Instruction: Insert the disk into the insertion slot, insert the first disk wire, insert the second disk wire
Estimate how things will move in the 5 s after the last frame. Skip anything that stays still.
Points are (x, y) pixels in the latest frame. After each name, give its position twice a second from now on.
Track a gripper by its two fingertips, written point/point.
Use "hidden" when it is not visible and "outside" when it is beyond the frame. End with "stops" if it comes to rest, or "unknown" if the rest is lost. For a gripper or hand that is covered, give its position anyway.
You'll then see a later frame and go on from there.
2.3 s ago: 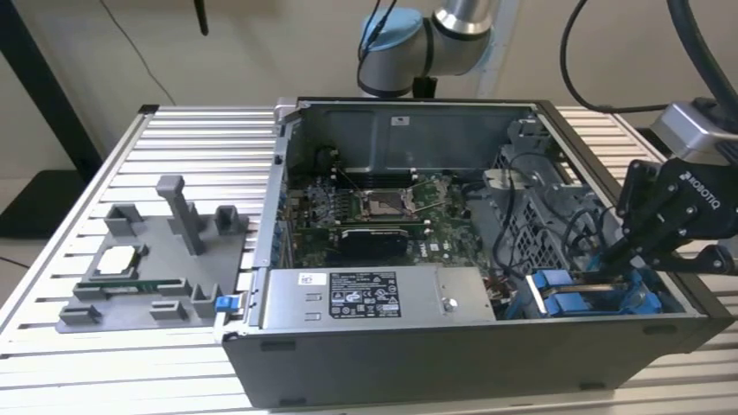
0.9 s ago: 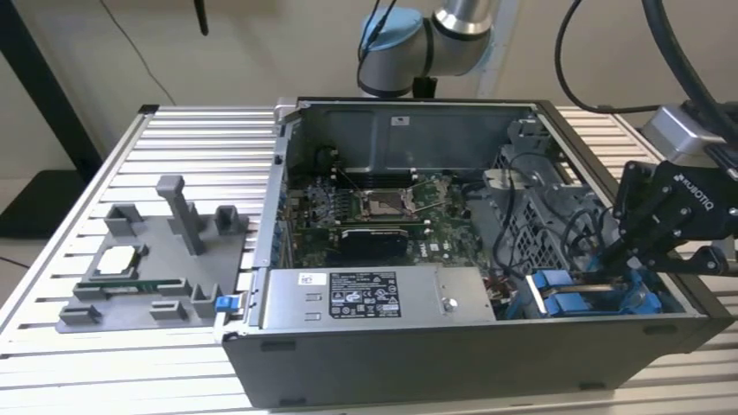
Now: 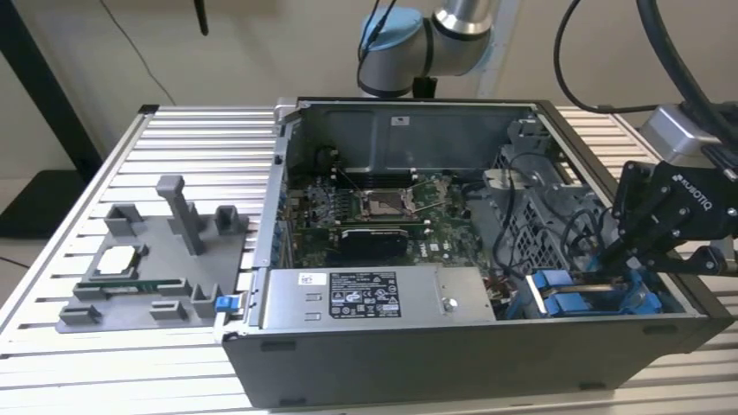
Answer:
gripper: (615, 264)/(615, 264) (615, 264)/(615, 264) (615, 263)/(615, 263) (615, 263)/(615, 263) (614, 263)/(614, 263) (613, 264)/(613, 264) (612, 266)/(612, 266) (599, 228)/(642, 297) (602, 223)/(646, 293) (607, 216)/(652, 286) (612, 209)/(659, 279)

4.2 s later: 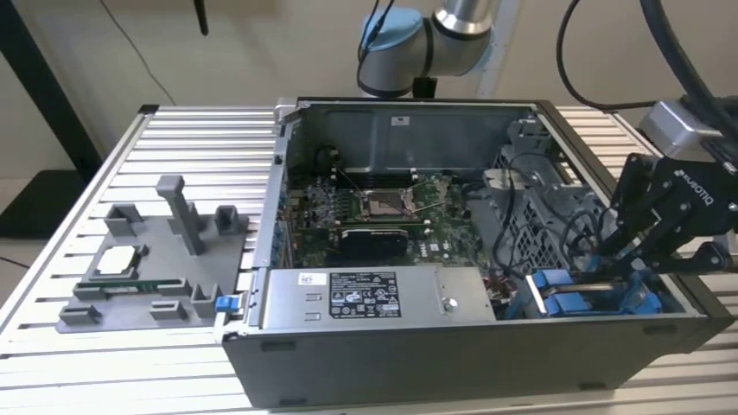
gripper: (604, 220)/(649, 289) (609, 213)/(655, 283) (614, 205)/(663, 275) (620, 195)/(670, 266) (622, 192)/(673, 262) (630, 190)/(682, 259) (637, 186)/(689, 254) (639, 183)/(691, 249) (640, 180)/(692, 246) stops

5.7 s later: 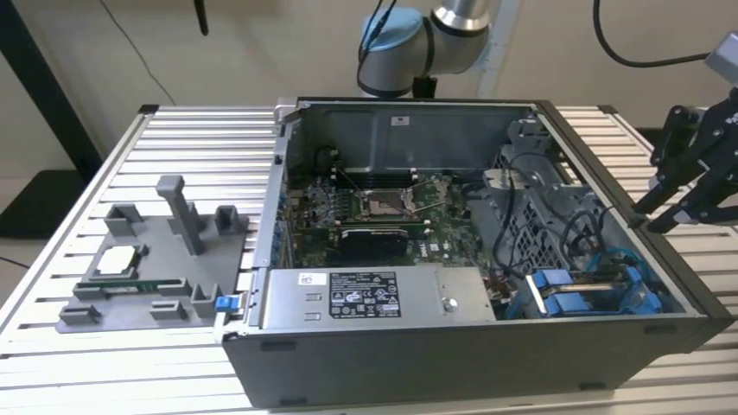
gripper: (640, 177)/(691, 242) (639, 178)/(691, 242) (635, 176)/(685, 239) (633, 174)/(681, 237) (634, 173)/(682, 236) (632, 174)/(680, 238) (633, 176)/(681, 240) (633, 177)/(681, 242) (636, 187)/(671, 235) (645, 215)/(645, 215) (645, 215)/(645, 215)

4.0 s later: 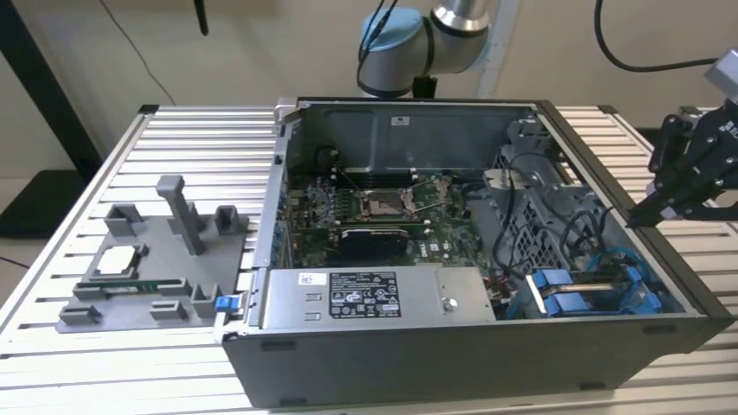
black disk power cable: (597, 228) (596, 226) (596, 224) (595, 222) (594, 220) (587, 218) (581, 217) (576, 219) (575, 222) (574, 226) (572, 229)
gripper: (636, 187)/(671, 235) (645, 215)/(645, 215) (645, 215)/(645, 215) (646, 210)/(646, 210) (643, 201)/(643, 201) (630, 199)/(630, 199) (613, 200)/(613, 200) (607, 204)/(607, 204) (601, 209)/(601, 209) (604, 218)/(604, 218) (602, 224)/(602, 224)

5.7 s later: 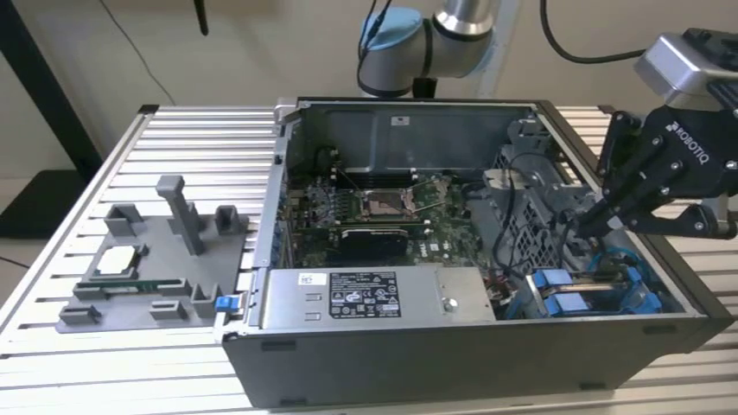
black disk power cable: (570, 229) (573, 232) (577, 235) stops
gripper: (595, 226)/(595, 226) (599, 233)/(599, 233) (610, 243)/(610, 243) (619, 251)/(619, 251) (631, 252)/(631, 252) (634, 252)/(634, 252) (620, 244)/(620, 244) (610, 238)/(610, 238) (610, 243)/(610, 243) (610, 247)/(610, 247) (607, 252)/(607, 252)

